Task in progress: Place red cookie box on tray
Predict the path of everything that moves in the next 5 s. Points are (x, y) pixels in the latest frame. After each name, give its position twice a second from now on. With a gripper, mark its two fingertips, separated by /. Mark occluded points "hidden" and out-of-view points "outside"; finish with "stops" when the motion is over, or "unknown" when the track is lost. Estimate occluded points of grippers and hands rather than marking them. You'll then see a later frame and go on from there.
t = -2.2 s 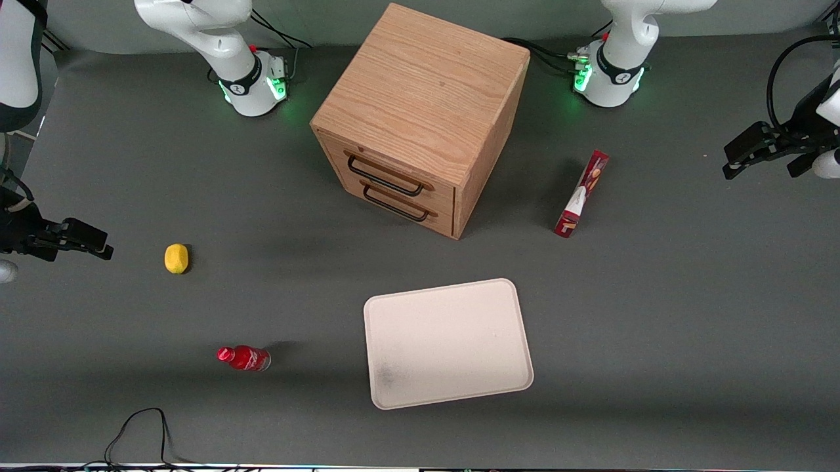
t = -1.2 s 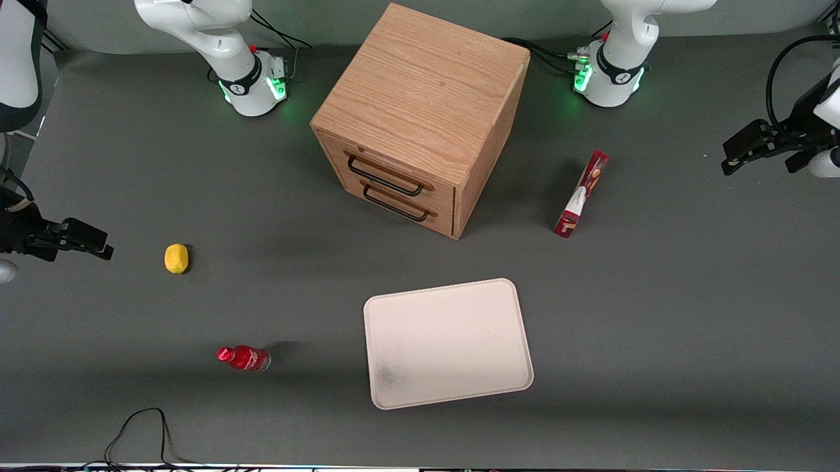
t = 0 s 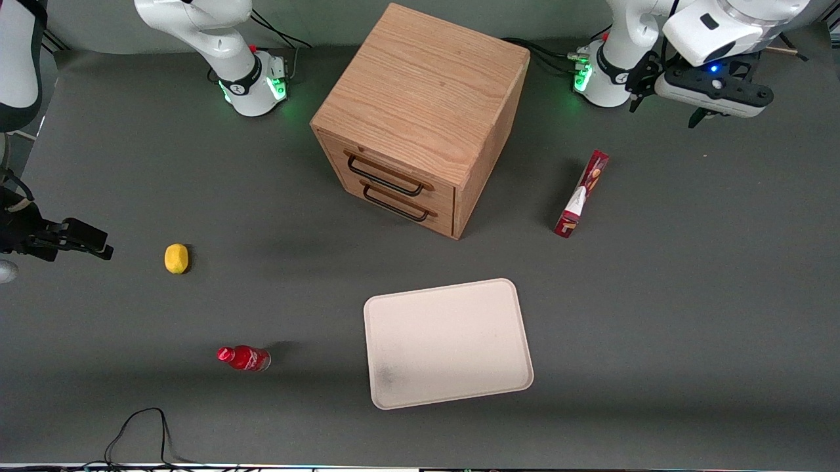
red cookie box: (581, 194) (581, 194) (581, 194) (581, 194) (581, 194) (581, 194) (581, 194) (582, 195) (588, 194) (610, 186) (637, 173)
gripper: (633, 109)/(688, 123) (628, 112)/(680, 127) (602, 154)/(646, 167) (589, 176)/(628, 189) (579, 181)/(614, 194) (570, 187)/(603, 200) (570, 189)/(597, 200) (582, 195)/(584, 196) (583, 196)/(584, 197) (601, 186)/(603, 187) (638, 166)/(640, 166)

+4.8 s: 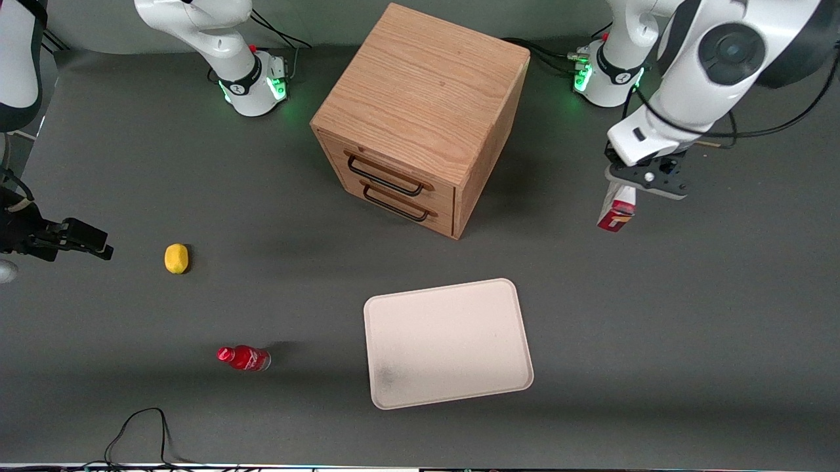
red cookie box: (625, 181) (657, 163) (659, 178) (630, 227) (577, 259) (538, 276) (518, 301) (509, 316) stops
gripper: (624, 175)/(627, 176) (654, 151)/(657, 151) (657, 169)/(660, 170) (628, 226)/(631, 226) (572, 263)/(574, 262) (531, 279)/(533, 279) (514, 302)/(517, 302) (507, 317)/(509, 316) (504, 322)/(506, 321) (503, 323)/(508, 322) (489, 327)/(522, 321)

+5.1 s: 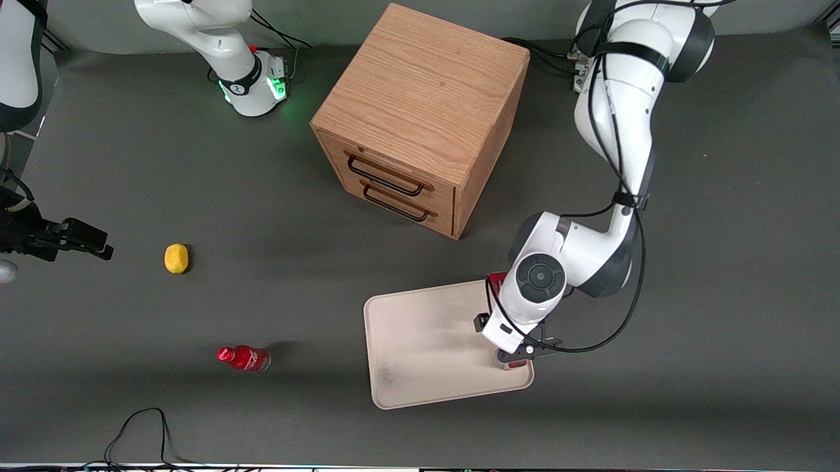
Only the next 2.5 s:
gripper: (489, 327)/(526, 320) (512, 295)/(558, 285) (542, 237)/(596, 226) (602, 231)/(658, 221) (717, 203)/(776, 200) (726, 197)/(785, 196)

